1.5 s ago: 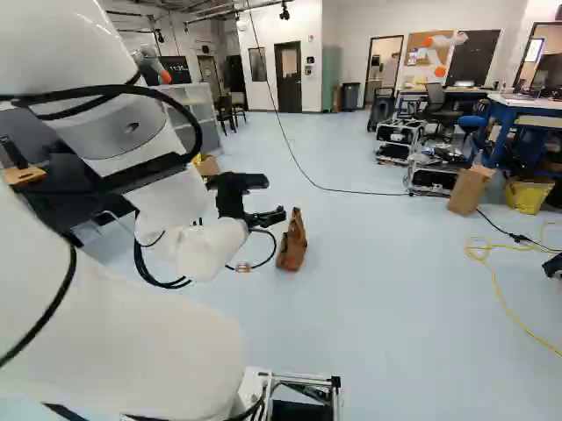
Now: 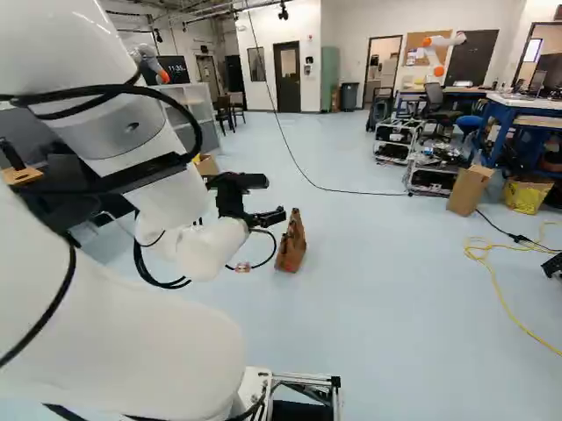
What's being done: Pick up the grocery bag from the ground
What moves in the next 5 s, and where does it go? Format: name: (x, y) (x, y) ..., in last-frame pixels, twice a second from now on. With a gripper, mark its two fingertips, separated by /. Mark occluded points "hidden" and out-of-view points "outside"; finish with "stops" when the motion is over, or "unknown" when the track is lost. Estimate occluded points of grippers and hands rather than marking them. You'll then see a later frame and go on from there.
brown paper grocery bag: (292, 244) (291, 256) (290, 269) (286, 289) (284, 299) stops
robot's right gripper: (243, 208)/(282, 209) (243, 208)/(282, 209) (243, 208)/(282, 209) (243, 208)/(282, 209) (246, 203)/(283, 203) (249, 209)/(285, 210) (252, 220)/(286, 220) (256, 227)/(286, 228) (258, 246)/(287, 247) (259, 266)/(287, 267) (262, 272)/(289, 273)

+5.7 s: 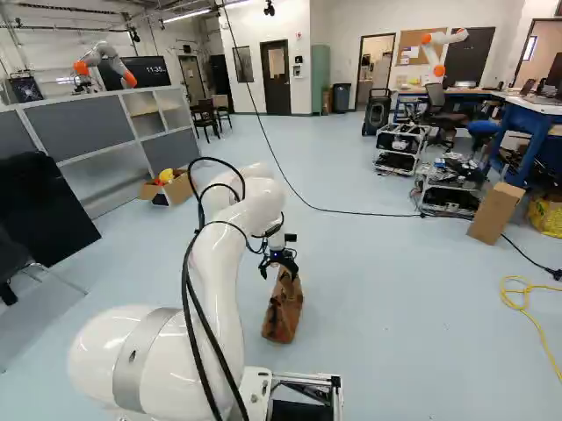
brown paper grocery bag: (284, 301) (284, 301) (284, 302) (284, 303) (285, 302) (285, 295) (286, 282) (289, 267) (293, 251) (296, 235) (292, 215)
robot's right gripper: (268, 279)/(293, 281) (274, 285)/(298, 290) (275, 287)/(299, 291) (283, 291)/(291, 292) (286, 291)/(287, 291) (286, 284)/(286, 284) (286, 271)/(286, 272) (285, 262)/(286, 262) (290, 249)/(291, 249) (295, 231)/(296, 232) (294, 207)/(295, 208)

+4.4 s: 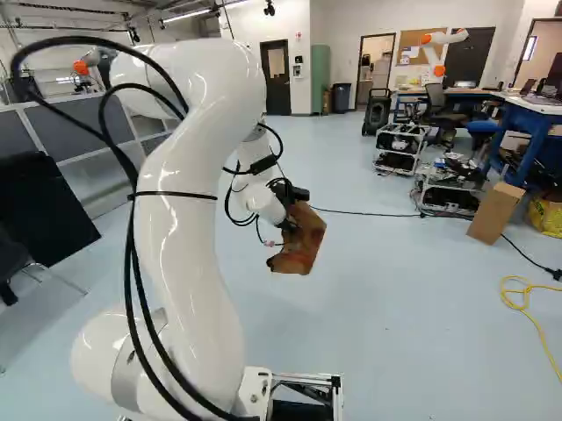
brown paper grocery bag: (297, 239) (292, 219) (288, 200) (284, 185) (280, 190) (273, 200) (267, 208) stops
robot's right gripper: (294, 235)/(295, 235) (295, 213)/(296, 213) (287, 184)/(288, 184) (283, 181)/(285, 181) (280, 185)/(281, 185) (271, 195)/(273, 195) (265, 204)/(266, 204) stops

